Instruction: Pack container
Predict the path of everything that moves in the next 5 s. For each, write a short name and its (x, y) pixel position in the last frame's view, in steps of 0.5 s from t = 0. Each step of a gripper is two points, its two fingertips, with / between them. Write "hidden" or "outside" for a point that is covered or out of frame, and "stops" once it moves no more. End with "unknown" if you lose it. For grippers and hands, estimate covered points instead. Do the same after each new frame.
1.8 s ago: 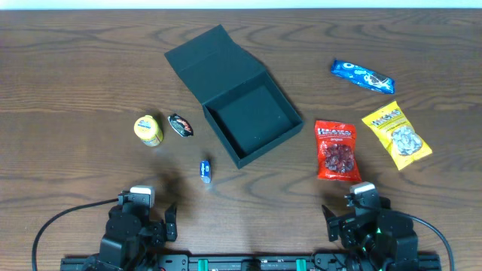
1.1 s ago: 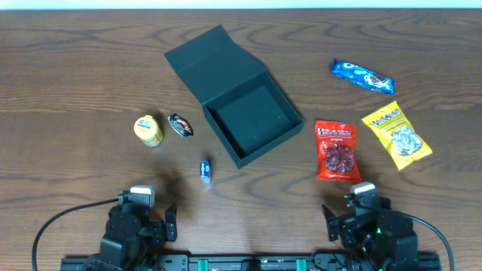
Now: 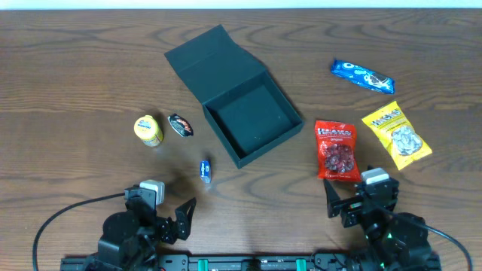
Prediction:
red candy bag: (337, 151) (337, 151) (337, 151) (337, 151) (337, 151) (337, 151) (337, 151) (335, 154) (334, 159) stops
robot's left gripper: (160, 194)/(193, 202) (157, 177)/(193, 185) (150, 174)/(189, 182) (142, 185)/(181, 188) (141, 188)/(181, 190) (140, 192)/(179, 194) stops
robot's right gripper: (326, 181)/(366, 168) (336, 172)/(378, 166) (337, 168)/(382, 166) (334, 142)/(374, 145) (329, 132)/(365, 134) (324, 135)/(359, 135) (321, 143)/(355, 143) (319, 145)/(352, 145) (318, 154)/(351, 158) (319, 155)/(353, 159) (318, 158)/(352, 162)

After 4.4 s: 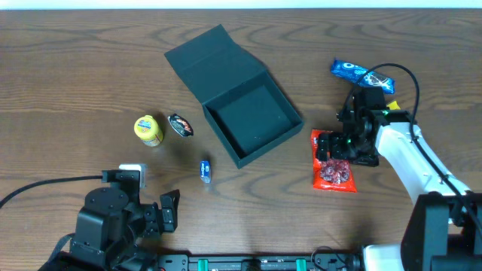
red candy bag: (333, 160) (333, 160) (333, 160) (334, 159) (333, 158) (333, 146) (309, 127) (250, 123) (242, 122) (239, 127) (236, 129)
robot's right gripper: (318, 155)/(352, 159) (318, 161)/(352, 165) (318, 162)/(351, 166) (326, 163)/(341, 166) (329, 162)/(337, 164) (333, 159)/(340, 160) (288, 133)/(295, 131) (248, 129)/(253, 127) (235, 133)/(241, 130) (238, 130)/(243, 126) (233, 132)/(241, 127)

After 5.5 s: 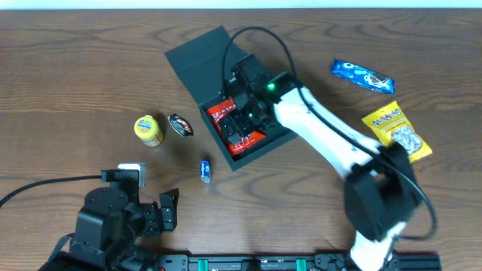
robot's right gripper: (223, 136)/(251, 118) (312, 125)/(353, 111) (366, 120)/(410, 106) (391, 125)/(426, 118) (382, 136)/(412, 130) (392, 137)/(422, 133) (388, 140)/(417, 138) (390, 140)/(419, 140) (392, 140)/(419, 141) (393, 142)/(413, 144) (397, 141)/(410, 142)

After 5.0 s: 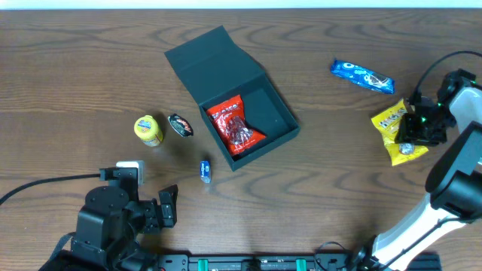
yellow candy bag: (400, 132) (396, 129) (393, 127) (393, 127) (393, 127) (393, 127) (394, 125) (386, 119) (325, 89) (269, 94) (260, 106)
robot's right gripper: (397, 141)/(410, 142) (399, 128)/(407, 130) (396, 114)/(422, 121) (384, 123)/(415, 129) (378, 125)/(406, 131) (388, 127)/(405, 131) (395, 129)/(401, 131) (397, 125)/(397, 125) (335, 93)/(335, 93) (279, 97)/(279, 97) (265, 111)/(265, 111)

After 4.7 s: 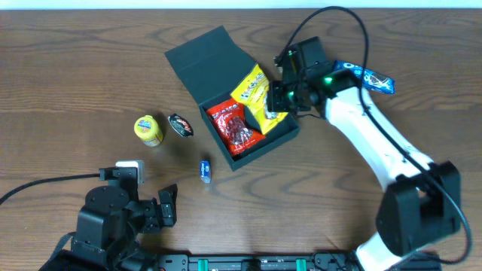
yellow candy bag: (260, 99) (260, 112) (261, 111) (261, 111) (261, 111) (261, 111) (262, 111) (264, 114) (266, 120) stops
dark box with hinged lid: (233, 98) (233, 98) (233, 98) (233, 98) (233, 98) (233, 98) (236, 97) (243, 96) (250, 96) stops
robot's left gripper: (134, 188)/(174, 188) (134, 188)/(175, 188) (132, 183)/(172, 182) (131, 179)/(171, 171) (158, 136)/(194, 129) (170, 125)/(204, 120) (172, 127)/(204, 123) (177, 119)/(209, 114) (178, 114)/(210, 110) (171, 107)/(205, 105) (157, 134)/(197, 133)
robot's right gripper: (268, 101)/(268, 101) (257, 109)/(274, 111) (250, 88)/(284, 87) (291, 101)/(331, 100) (307, 97)/(347, 95) (305, 108)/(342, 106) (304, 112)/(340, 111) (302, 132)/(337, 131) (293, 140)/(329, 138) (303, 120)/(343, 118) (356, 75)/(396, 57)

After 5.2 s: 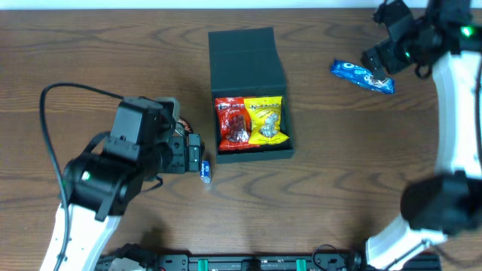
blue Oreo pack: (363, 77) (363, 77) (363, 77) (363, 77) (364, 76) (364, 76) (365, 75) (341, 63) (293, 85) (274, 111) (275, 113)
robot's left gripper: (162, 144)/(202, 146) (145, 154)/(188, 163) (143, 151)/(186, 158) (143, 151)/(186, 158) (142, 150)/(186, 158) (140, 148)/(184, 155) (138, 148)/(182, 154) (135, 151)/(180, 156) (133, 163)/(177, 169) stops
robot's right gripper: (363, 61)/(399, 39) (360, 75)/(386, 55) (358, 83)/(382, 64) (355, 87)/(379, 69) (361, 83)/(373, 74) (363, 82)/(370, 78) (364, 81)/(369, 78) (351, 49)/(357, 49) (286, 90)/(292, 90) (273, 119)/(278, 120) (273, 121)/(278, 122)

